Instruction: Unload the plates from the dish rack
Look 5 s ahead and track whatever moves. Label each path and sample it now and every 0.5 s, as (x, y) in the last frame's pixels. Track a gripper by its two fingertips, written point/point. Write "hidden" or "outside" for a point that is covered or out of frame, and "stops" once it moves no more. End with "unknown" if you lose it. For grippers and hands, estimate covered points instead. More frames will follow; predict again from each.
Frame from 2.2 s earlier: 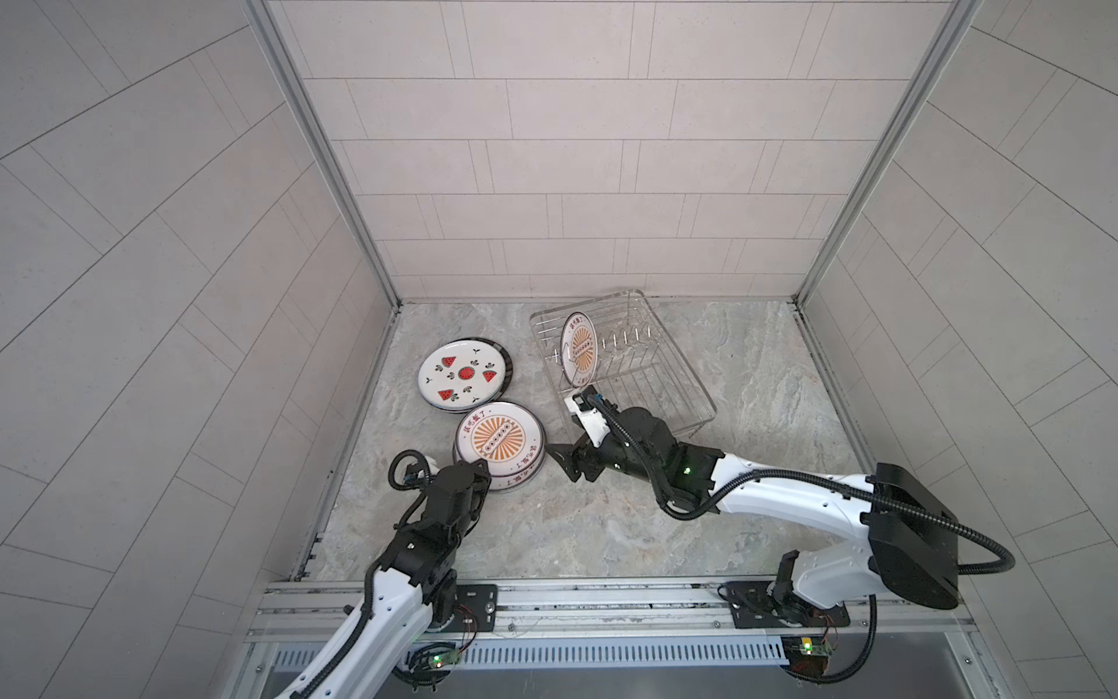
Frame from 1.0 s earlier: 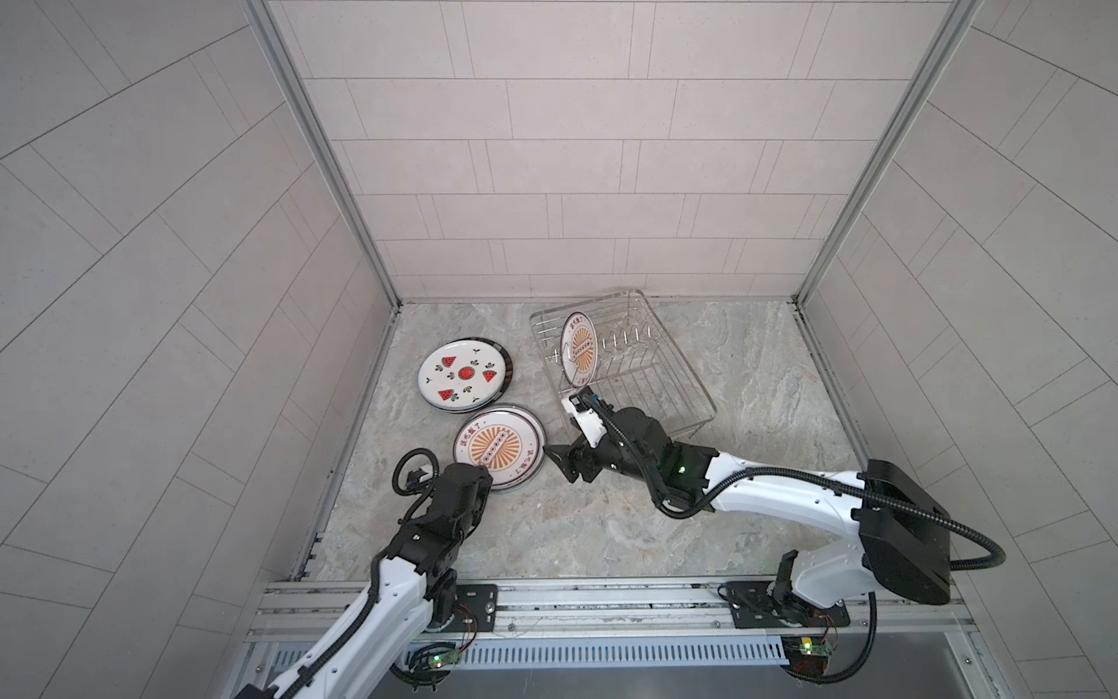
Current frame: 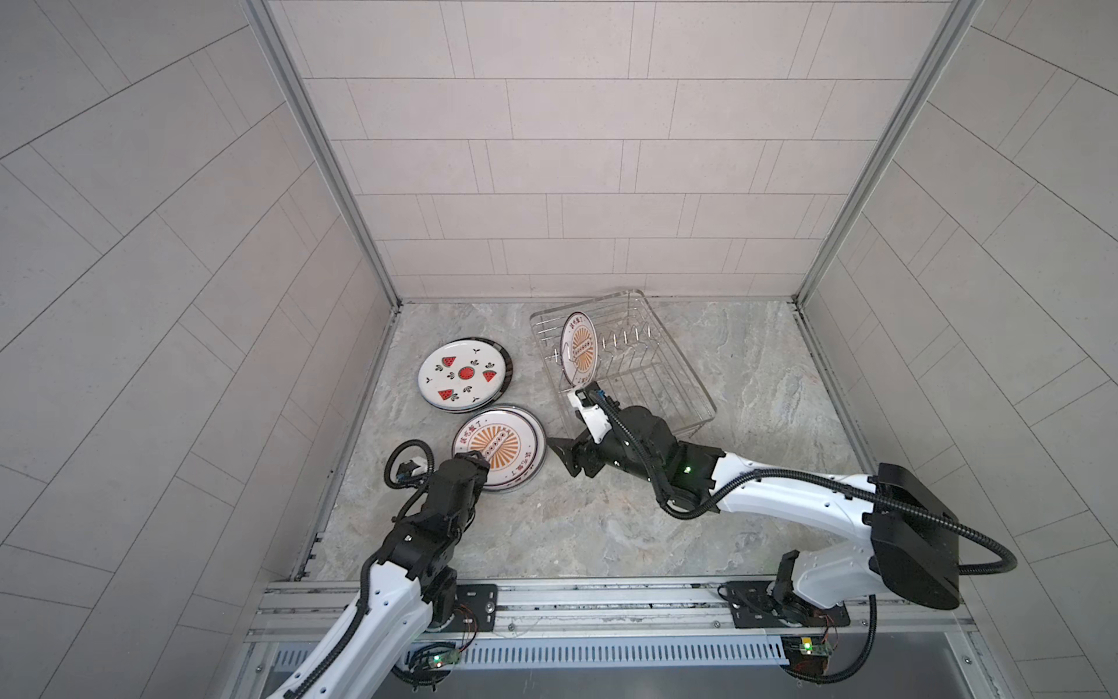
white plate with orange sunburst: (578, 349) (578, 349) (578, 349) (578, 349) (578, 349) (578, 349) (579, 347) (584, 345) (591, 344) (605, 367) (609, 390)
left gripper: (479, 453)/(475, 474) (478, 450)/(474, 472) (477, 448)/(472, 471) (500, 433)/(496, 459) (539, 409)/(537, 441) (547, 405)/(544, 437) (547, 405)/(543, 438) (549, 408)/(544, 442) (551, 412)/(545, 446) (564, 421)/(552, 460) (572, 422)/(560, 453)
right gripper: (547, 439)/(575, 474) (556, 420)/(580, 455) (564, 401)/(585, 436) (569, 374)/(589, 395) (571, 342)/(592, 340) (570, 336)/(586, 330) (571, 334)/(581, 331) (578, 336)/(586, 334) (588, 340)/(597, 338) (625, 353)/(631, 359) (641, 367)/(647, 376)

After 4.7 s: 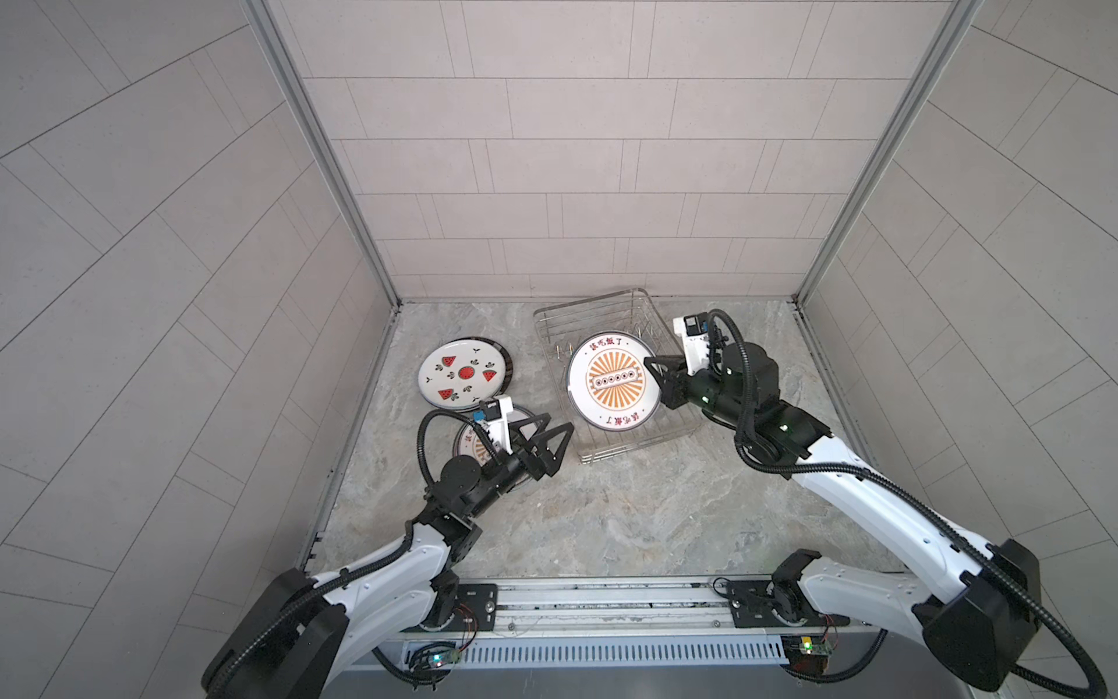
white plate with orange sunburst: (613, 381) (605, 398) (601, 400) (597, 398) (567, 385) (530, 387) (510, 408) (498, 432) (498, 438) stops
left gripper: (571, 426)/(556, 467) (573, 419)/(563, 442) (573, 412)/(568, 425) (570, 411)/(565, 422) (543, 403)/(539, 414) (510, 408)/(507, 420) (493, 429)/(491, 440) (483, 453)/(482, 462) (485, 459)/(482, 468) (489, 466)/(485, 473) (490, 460)/(485, 478)
right gripper: (645, 360)/(650, 370) (638, 374)/(644, 381) (632, 376)/(638, 383) (619, 390)/(640, 372) (611, 397)/(642, 371) (584, 415)/(616, 426) (560, 430)/(591, 459) (544, 441)/(574, 469) stops

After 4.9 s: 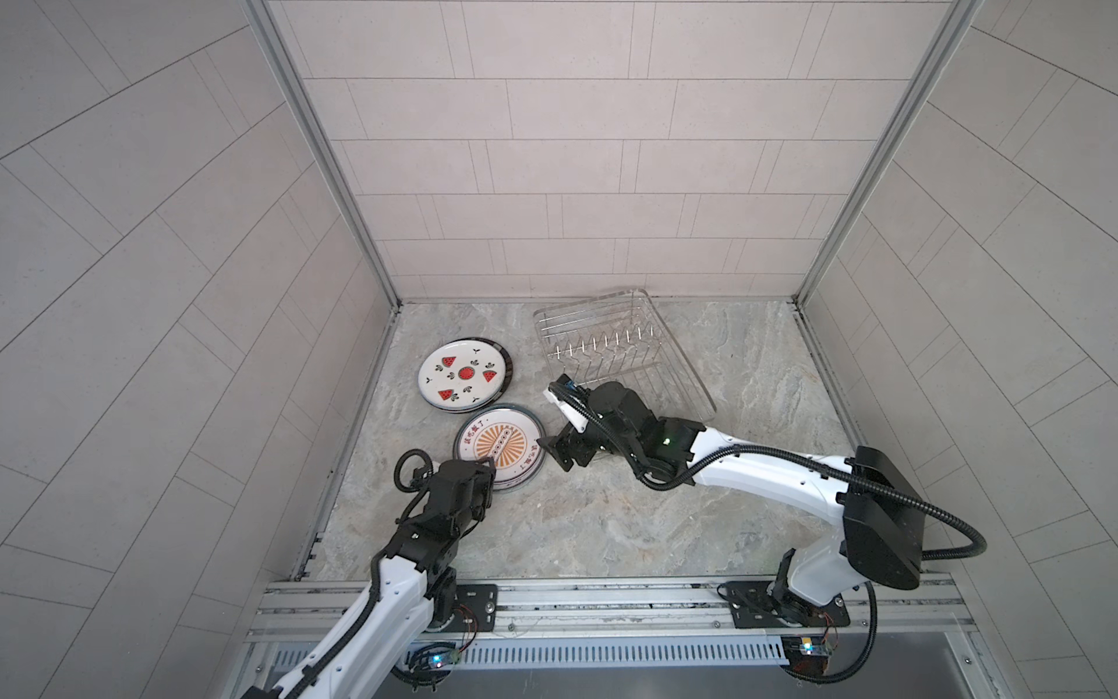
left gripper: (491, 460)/(486, 477) (486, 460)/(482, 481) (480, 468)/(479, 486) (473, 470)/(472, 487) (457, 455)/(464, 472) (432, 429)/(457, 434) (403, 402)/(454, 377) (399, 419)/(448, 397) (405, 421)/(458, 401) (411, 412)/(466, 392) (416, 405)/(470, 386)
right gripper: (538, 440)/(568, 470) (540, 439)/(568, 468) (545, 440)/(571, 470) (546, 440)/(572, 470) (573, 418)/(597, 453) (638, 397)/(675, 430) (735, 404)/(807, 412) (727, 410)/(797, 417) (720, 406)/(787, 412) stops

